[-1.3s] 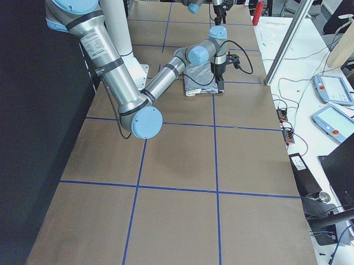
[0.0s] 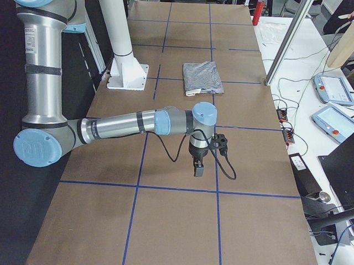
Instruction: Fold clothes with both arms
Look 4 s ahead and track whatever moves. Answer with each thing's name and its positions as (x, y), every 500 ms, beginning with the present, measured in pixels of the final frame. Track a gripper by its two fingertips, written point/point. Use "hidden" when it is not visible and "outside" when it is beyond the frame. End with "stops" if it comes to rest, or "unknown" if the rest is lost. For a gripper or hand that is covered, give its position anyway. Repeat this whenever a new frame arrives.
robot's right gripper: (195, 158)/(197, 175) (193, 160)/(194, 177) (193, 160)/(194, 177) (192, 162)/(194, 180) (184, 168)/(184, 187) stops

